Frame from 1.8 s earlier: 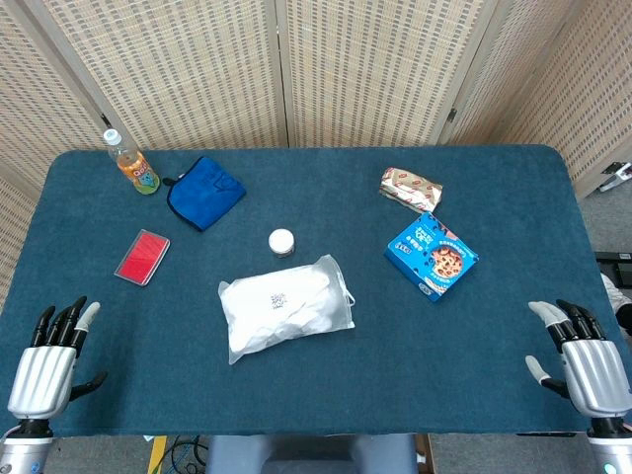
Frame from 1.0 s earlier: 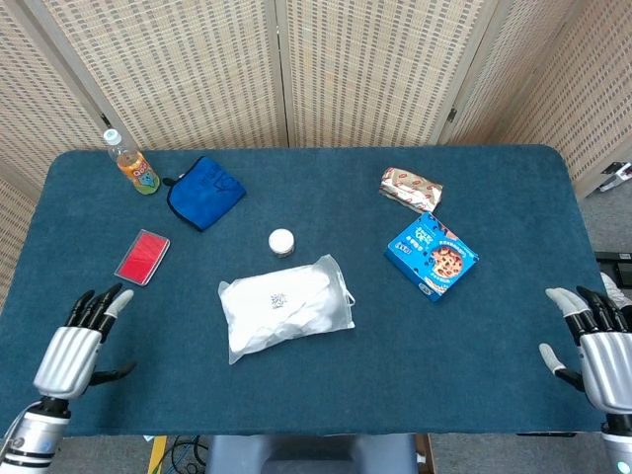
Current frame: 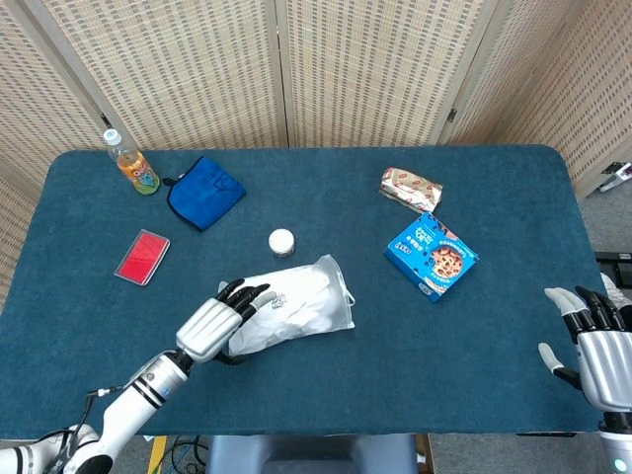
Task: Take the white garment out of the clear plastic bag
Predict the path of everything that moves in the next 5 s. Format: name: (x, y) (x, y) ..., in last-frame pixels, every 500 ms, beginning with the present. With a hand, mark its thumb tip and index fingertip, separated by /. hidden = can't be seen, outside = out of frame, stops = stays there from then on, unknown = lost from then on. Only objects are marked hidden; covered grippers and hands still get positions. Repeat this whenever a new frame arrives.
clear plastic bag: (286, 307) (286, 307) (286, 308) (285, 308) (286, 309) (284, 309) (286, 307) (298, 309) (311, 312) (316, 309) (330, 309)
white garment: (285, 307) (285, 307) (284, 307) (283, 307) (284, 308) (283, 308) (287, 308) (300, 310) (313, 313) (318, 310) (331, 310)
left robot hand: (243, 360)/(275, 294) (254, 348)/(286, 291) (241, 328)/(267, 270) (244, 329)/(276, 272) (253, 327)/(289, 277) (258, 324)/(284, 282) (262, 321)/(278, 284) (271, 325)/(287, 286) (283, 329)/(299, 288) (290, 326)/(304, 286) (304, 327)/(318, 285)
right robot hand: (541, 346)/(546, 290) (538, 347)/(543, 291) (538, 346)/(543, 291) (540, 347)/(545, 291) (543, 347)/(549, 292) (536, 347)/(540, 292) (501, 343)/(497, 293) (443, 335)/(433, 298) (405, 324)/(395, 297) (387, 323)/(378, 296) (391, 320)/(381, 292)

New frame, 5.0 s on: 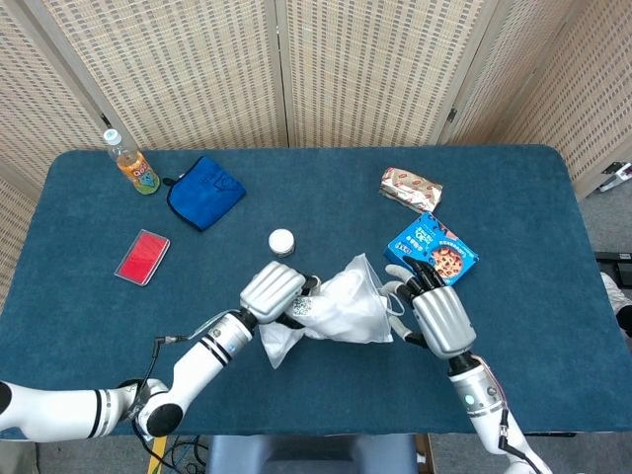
clear plastic bag: (330, 309) (335, 310) (329, 309) (323, 308) (315, 309) (313, 312) (318, 316) (320, 317) (320, 317) (324, 318) (325, 318)
white garment: (331, 310) (336, 311) (330, 309) (324, 308) (317, 310) (316, 313) (321, 316) (322, 317) stops
left robot hand: (303, 327)/(318, 285) (310, 326)/(326, 284) (303, 321)/(318, 282) (297, 318)/(311, 279) (291, 320)/(302, 284) (283, 321)/(298, 277) (264, 322)/(287, 273) (240, 329)/(264, 299) (248, 371)/(284, 352) (257, 380)/(296, 366) (268, 371)/(295, 362)
right robot hand: (391, 319)/(381, 292) (393, 328)/(383, 290) (384, 331)/(373, 293) (376, 333)/(364, 293) (378, 316)/(369, 293) (380, 307)/(373, 296) (381, 307)/(374, 299) (381, 304)/(374, 298) (380, 305)/(373, 298) (385, 307)/(378, 299) (386, 308)/(380, 300)

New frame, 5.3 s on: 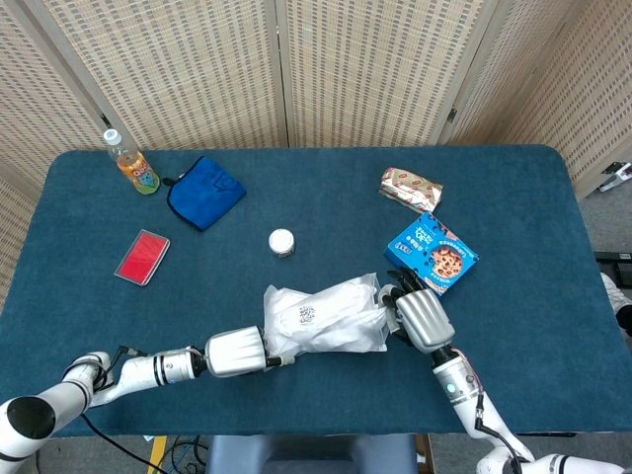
clear plastic bag: (325, 318) (325, 318) (325, 318) (328, 317) (325, 319) (318, 322) (307, 320) (288, 312) (275, 305) (277, 296) (282, 291)
white garment: (327, 318) (327, 318) (327, 318) (330, 317) (328, 319) (323, 322) (325, 320) (357, 309) (402, 298) (419, 302) (421, 309)
left robot hand: (275, 364)/(293, 359) (279, 359)/(292, 356) (286, 361)/(296, 358) (287, 361)/(292, 358) (280, 358)/(283, 358) (271, 352)/(270, 356) (255, 341)/(254, 344) (233, 324)/(233, 326) (218, 316)/(220, 317) (212, 323)/(226, 307) (201, 333)/(231, 285)
right robot hand: (386, 308)/(380, 300) (385, 308)/(379, 301) (386, 308)/(380, 301) (386, 308)/(380, 300) (386, 308)/(379, 300) (386, 308)/(379, 300) (399, 303)/(392, 295) (442, 284)/(435, 274) (479, 267)/(473, 255) (480, 278)/(473, 244) (474, 304)/(468, 233)

